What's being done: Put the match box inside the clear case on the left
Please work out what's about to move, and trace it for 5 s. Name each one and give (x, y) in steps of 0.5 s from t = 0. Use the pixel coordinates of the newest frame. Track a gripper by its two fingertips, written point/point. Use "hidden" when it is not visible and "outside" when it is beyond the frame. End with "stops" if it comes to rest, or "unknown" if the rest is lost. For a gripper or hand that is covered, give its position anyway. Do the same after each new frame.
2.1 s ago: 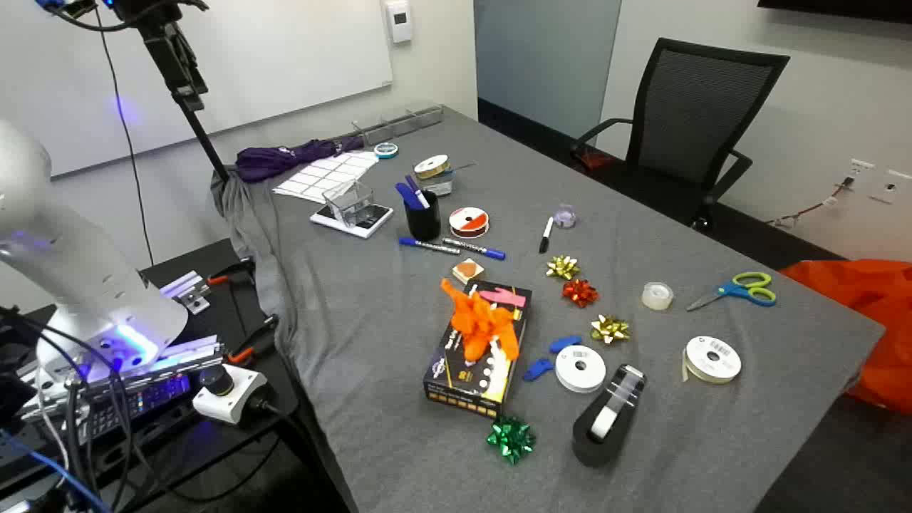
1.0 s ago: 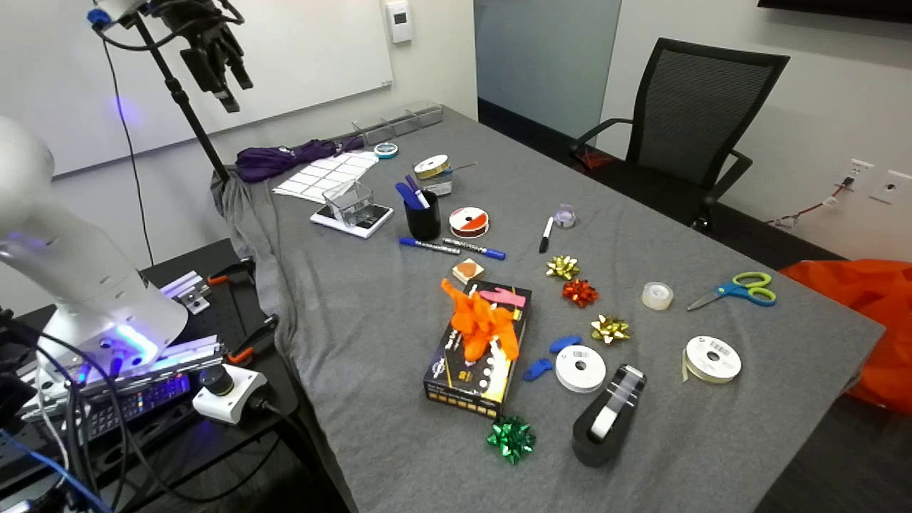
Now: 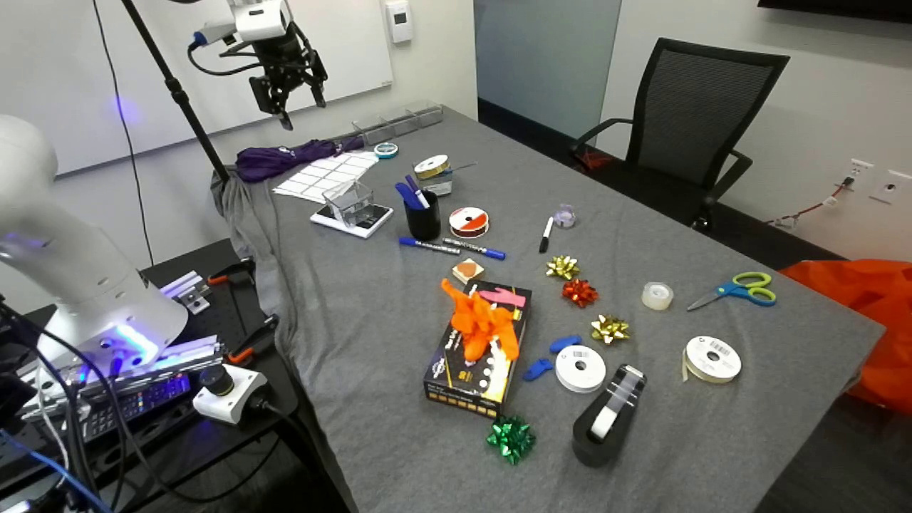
gripper: (292, 127)/(321, 106) (313, 124)/(343, 100) (380, 147)/(412, 122) (430, 190)/(465, 169) (441, 204)/(476, 184) (440, 209)/(474, 188) (442, 230)/(475, 212) (452, 253)/(483, 235) (461, 277)/(490, 258) (458, 282)/(486, 263) (460, 280)/(481, 266)

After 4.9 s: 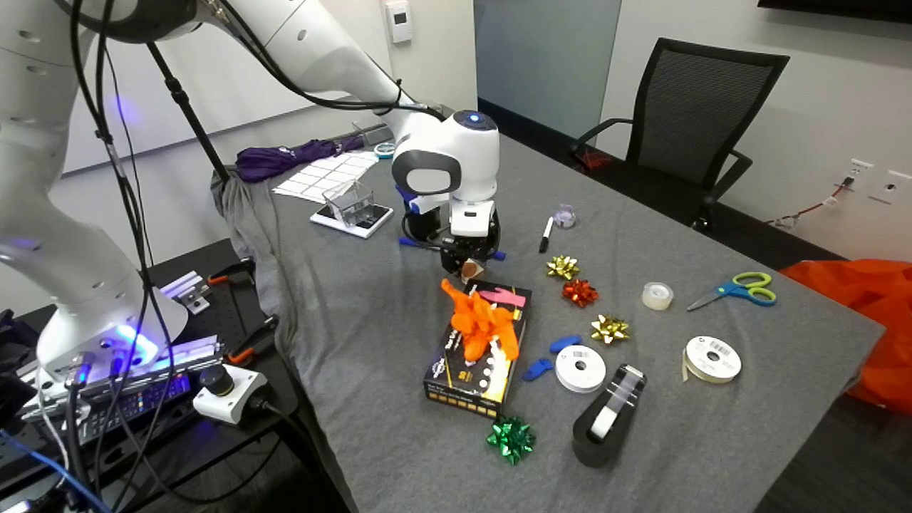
gripper: (459, 280)/(482, 265) (467, 277)/(479, 268) (474, 272)/(477, 270) (475, 272)/(475, 272) (469, 270)/(470, 270) (459, 265)/(465, 261) (453, 259)/(476, 246) (453, 264)/(486, 248) (459, 275)/(492, 259) (471, 282)/(490, 272) (471, 280)/(490, 270)

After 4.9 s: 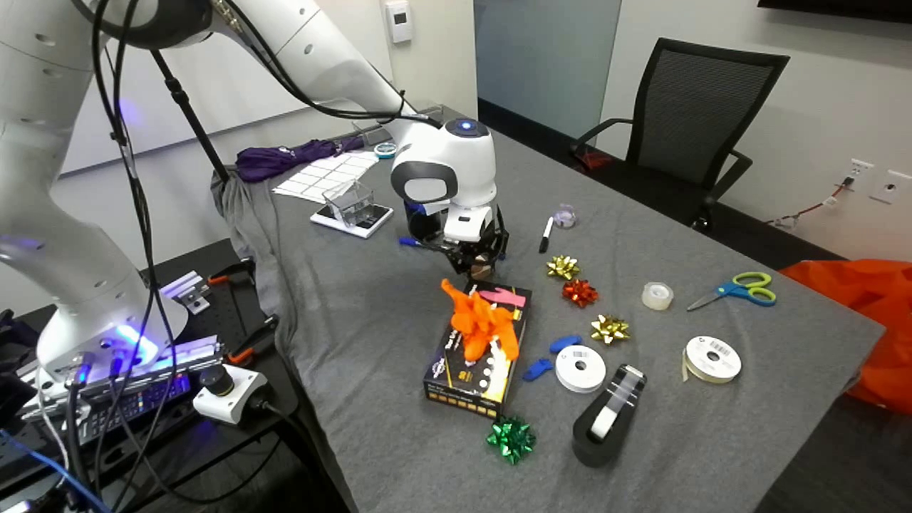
small orange and white match box: (480, 268) (475, 258) (467, 252) (462, 254) (431, 246) (418, 234) (395, 220) (368, 206) (345, 187) stops
gripper: (471, 281)/(490, 271) (466, 267)/(486, 258) (458, 261)/(479, 252) (453, 264)/(473, 254) (424, 258)/(444, 249) (408, 239)/(428, 230) (400, 238)/(419, 230) (362, 228)/(381, 221) (339, 197)/(357, 189) (332, 190)/(350, 182) (333, 193)/(351, 185)

